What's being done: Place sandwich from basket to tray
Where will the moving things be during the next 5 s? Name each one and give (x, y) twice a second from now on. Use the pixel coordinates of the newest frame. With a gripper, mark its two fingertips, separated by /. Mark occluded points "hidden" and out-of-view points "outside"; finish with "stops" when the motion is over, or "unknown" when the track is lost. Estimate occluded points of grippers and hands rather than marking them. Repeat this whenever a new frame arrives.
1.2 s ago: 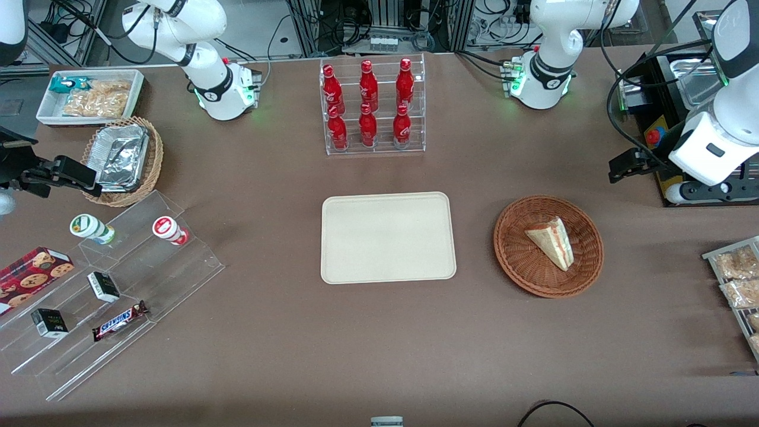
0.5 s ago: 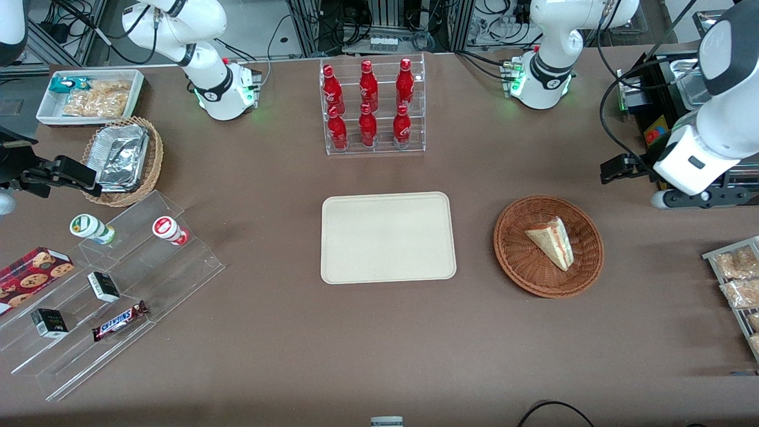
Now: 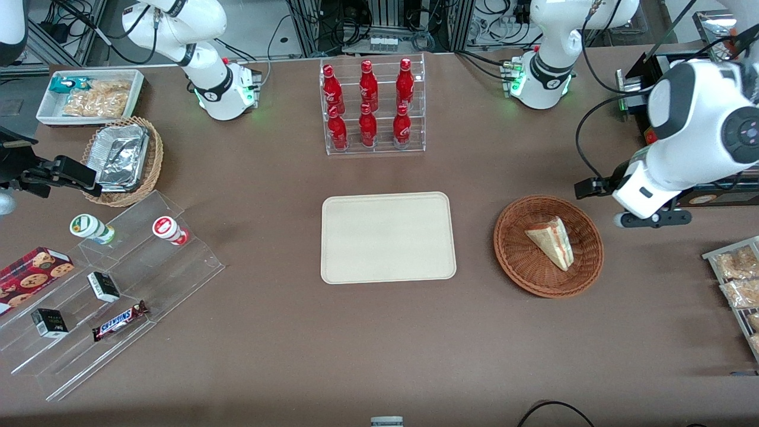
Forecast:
triangular sandwich: (551, 242) (551, 242) (551, 242) (551, 243) (553, 242) (555, 241) (538, 240) (489, 243) (438, 241) (408, 237) (398, 236)
gripper: (578, 196)/(617, 193) (555, 218)/(589, 213) (540, 229)/(567, 214) (542, 231)/(566, 213) (542, 238)/(563, 219) (549, 237)/(557, 230) (547, 225)/(552, 222) (490, 225)/(495, 223) (432, 222)/(436, 221) (401, 220)/(405, 220) (394, 221)/(398, 220)

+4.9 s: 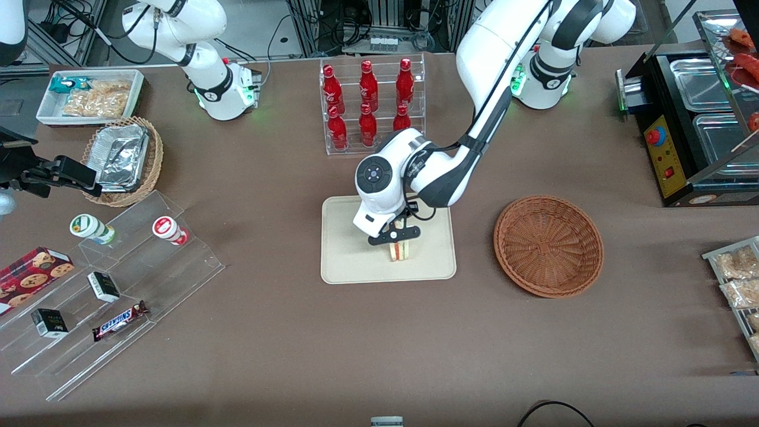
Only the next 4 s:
gripper: (394, 220)/(399, 220) (390, 219)/(398, 217) (373, 221)/(403, 216) (390, 208)/(424, 199) (450, 221)/(486, 210) (516, 211)/(556, 205) (563, 177)/(606, 176) (583, 168)/(628, 168) (604, 160)/(650, 160)

